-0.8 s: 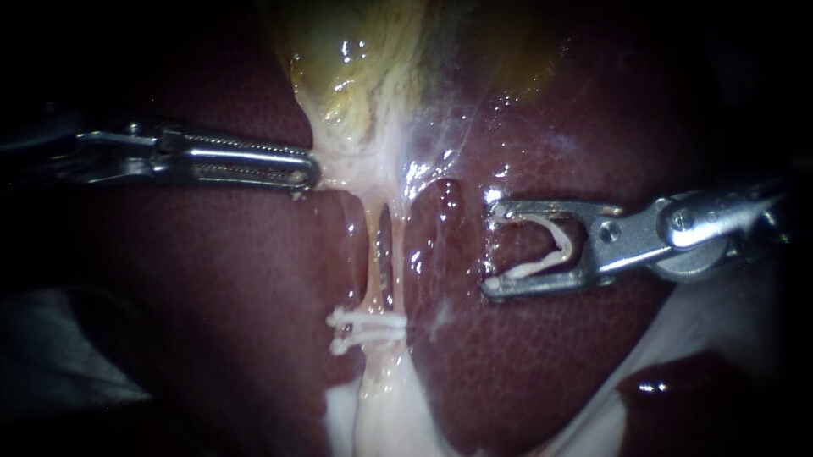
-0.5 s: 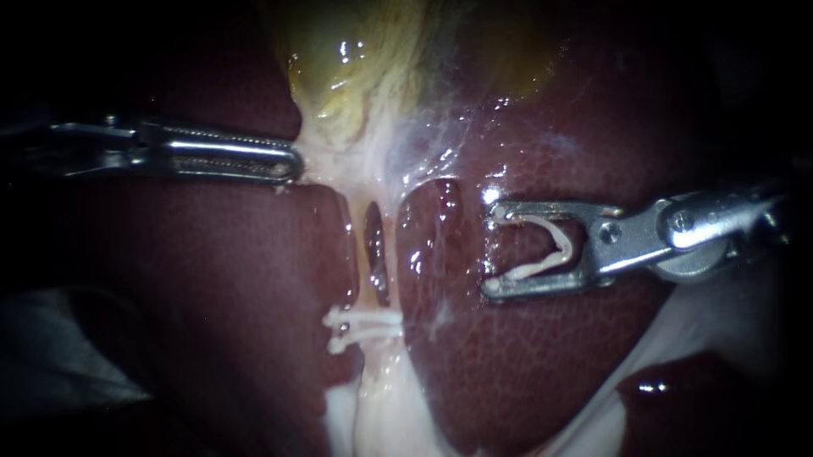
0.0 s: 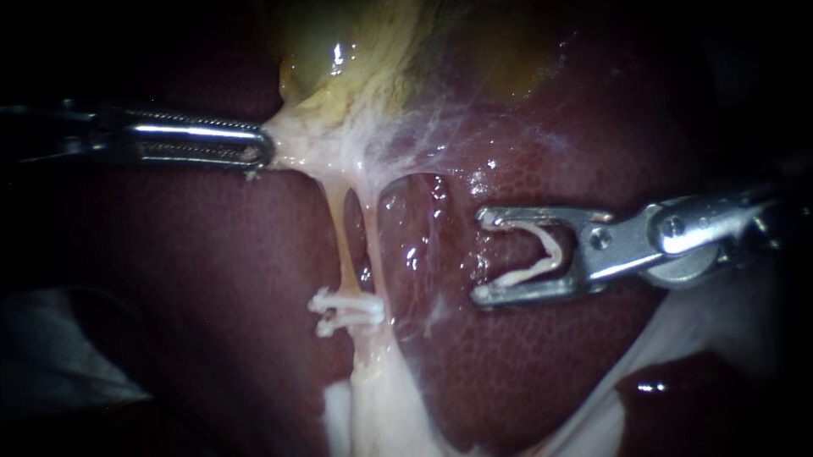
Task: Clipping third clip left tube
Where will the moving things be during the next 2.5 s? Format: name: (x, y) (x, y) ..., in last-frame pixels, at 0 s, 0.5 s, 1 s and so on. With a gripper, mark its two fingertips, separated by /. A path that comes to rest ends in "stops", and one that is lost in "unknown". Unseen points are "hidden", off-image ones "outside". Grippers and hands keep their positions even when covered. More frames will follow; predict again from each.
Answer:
white surgical clip: (523, 254) (457, 260) (401, 264) (387, 264) (370, 266) (348, 260)
right gripper: (479, 218)/(474, 297) (416, 226)/(409, 300) (363, 233)/(355, 301) (352, 237)/(343, 299) (338, 238)/(324, 300) (304, 234)/(305, 293)

